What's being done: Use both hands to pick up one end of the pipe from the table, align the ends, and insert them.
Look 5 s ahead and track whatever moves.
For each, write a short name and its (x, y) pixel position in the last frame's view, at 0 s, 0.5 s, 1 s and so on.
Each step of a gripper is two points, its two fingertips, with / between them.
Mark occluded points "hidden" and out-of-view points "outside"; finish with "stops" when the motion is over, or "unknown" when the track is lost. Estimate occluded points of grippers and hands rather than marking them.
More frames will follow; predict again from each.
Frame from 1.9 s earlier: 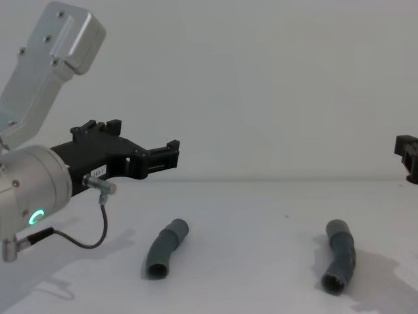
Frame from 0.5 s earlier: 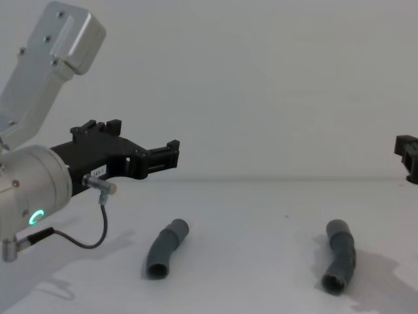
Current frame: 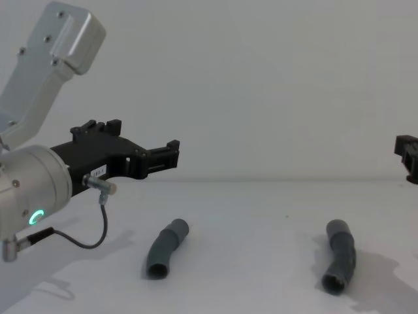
robot's left gripper: (120, 125)/(174, 146) (120, 125)/(174, 146) (124, 128)/(177, 149) (133, 152)/(187, 167) (141, 165)/(198, 178) (137, 183)/(196, 198) (127, 208)/(185, 223) (132, 214)/(189, 228) (144, 211)/(199, 224) (153, 207)/(209, 220) (151, 215)/(206, 227)

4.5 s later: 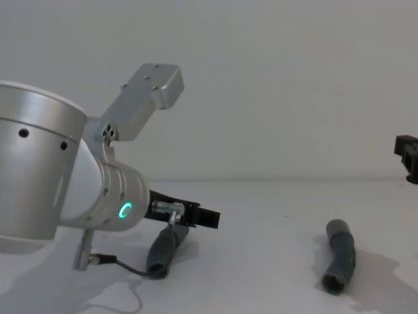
gray hose with white connector: (167, 245) (167, 245) (166, 245) (165, 245) (168, 246) (170, 247) (172, 244) (173, 232) (175, 207) (176, 194) (173, 194)
robot's left gripper: (153, 207)/(209, 220) (151, 215)/(206, 227) (152, 226)/(207, 238) (154, 236)/(204, 246) (159, 239)/(194, 246) (166, 240)/(185, 244) (167, 239)/(185, 243) (168, 229)/(187, 233) (172, 200)/(188, 205) (178, 185)/(192, 192) (184, 185)/(194, 195)

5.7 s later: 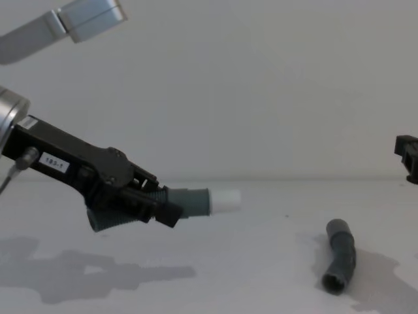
gray hose with white connector: (163, 205) (159, 210) (154, 215) (150, 218) stops
robot's left gripper: (177, 204)/(178, 216) (169, 215)/(164, 229) (166, 217)/(160, 231) stops
robot's right gripper: (398, 140)/(400, 140) (398, 140)/(400, 140) (398, 140)/(400, 140) (390, 137)/(392, 136) (366, 128)/(374, 126) (347, 151)/(384, 144) (318, 183)/(378, 172) (308, 207)/(364, 196) (310, 221)/(363, 212) (312, 229)/(363, 220) (318, 237)/(369, 228)

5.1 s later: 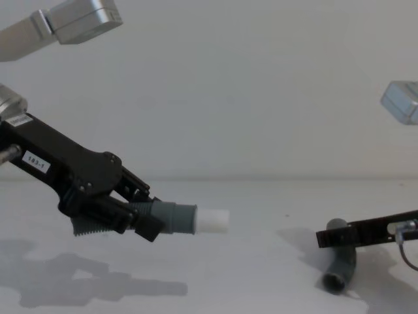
gray hose with open socket: (342, 256) (345, 255) (355, 256) (349, 246) (343, 217) (342, 195) (348, 183) (367, 192) (375, 205) (367, 215) (354, 225)
robot's right gripper: (319, 238)/(369, 228) (324, 240)/(353, 233) (328, 241)/(341, 237) (321, 232)/(334, 227) (314, 203)/(324, 197) (309, 179)/(317, 170) (316, 172)/(320, 159) (338, 186)/(337, 168) (355, 206)/(349, 186) (339, 210)/(334, 190) (326, 226)/(321, 206)

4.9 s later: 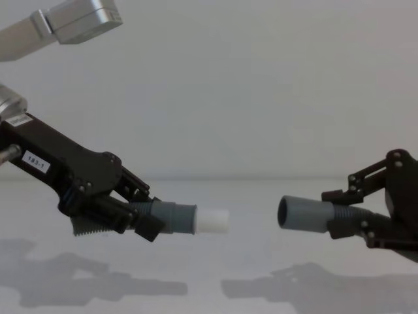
gray hose with white connector: (150, 218) (150, 218) (150, 218) (150, 218) (150, 218) (150, 218) (150, 218) (150, 218) (148, 218) (145, 220) (142, 220)
gray hose with open socket: (356, 222) (344, 237) (332, 232) (322, 230) (314, 230) (306, 228) (301, 228) (294, 227) (286, 221) (277, 214) (273, 211)
robot's right gripper: (327, 222)/(323, 203) (315, 239)/(310, 219) (302, 234)/(297, 215) (292, 231)/(287, 212) (284, 233)/(279, 214) (276, 230)/(272, 211) (271, 231)/(267, 212) (264, 229)/(260, 210) (255, 221)/(251, 203) (245, 213)/(242, 194) (240, 210)/(237, 192)

